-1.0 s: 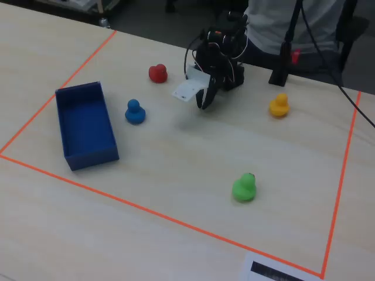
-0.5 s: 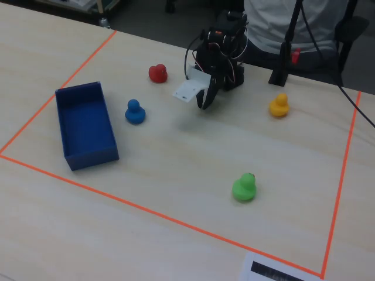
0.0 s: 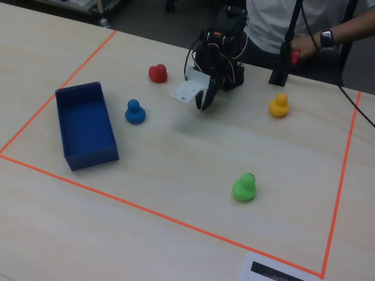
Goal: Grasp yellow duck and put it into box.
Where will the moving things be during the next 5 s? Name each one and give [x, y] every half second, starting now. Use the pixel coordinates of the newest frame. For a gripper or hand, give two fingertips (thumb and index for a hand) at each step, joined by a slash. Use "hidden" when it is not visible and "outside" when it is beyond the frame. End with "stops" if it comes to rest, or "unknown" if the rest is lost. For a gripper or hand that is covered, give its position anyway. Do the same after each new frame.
human hand: [288, 47]/[287, 56] [291, 50]/[290, 59] [295, 49]/[296, 57] [295, 49]/[298, 57] [295, 49]/[298, 58] [294, 50]/[298, 58] [294, 50]/[298, 59] [293, 51]/[295, 60] [288, 54]/[286, 66] outside outside
gripper: [200, 111]/[200, 111] [199, 94]/[202, 95] [235, 85]/[241, 85] [256, 82]/[280, 79] [260, 95]/[287, 92] [255, 113]/[281, 112] [255, 117]/[280, 116] [258, 113]/[282, 111] [262, 110]/[286, 108] [263, 112]/[287, 110] [261, 112]/[283, 110]

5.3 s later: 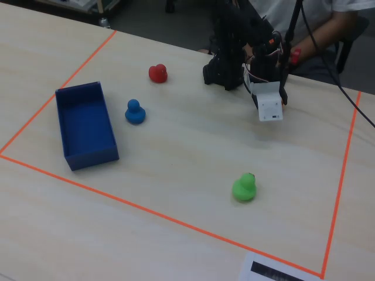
yellow duck: [274, 106] hidden hidden [219, 89] [163, 83] [122, 92] [88, 104] [86, 124] [83, 140] stops
gripper: [260, 111]/[282, 109] [263, 110]/[275, 108] [259, 105]/[262, 105] [216, 98]/[219, 98] [156, 90]/[159, 91] [109, 94]/[110, 96] [82, 105]/[83, 106] [81, 109]/[85, 121] [128, 104]/[129, 107] [193, 108]/[193, 108] [199, 109]/[199, 109]

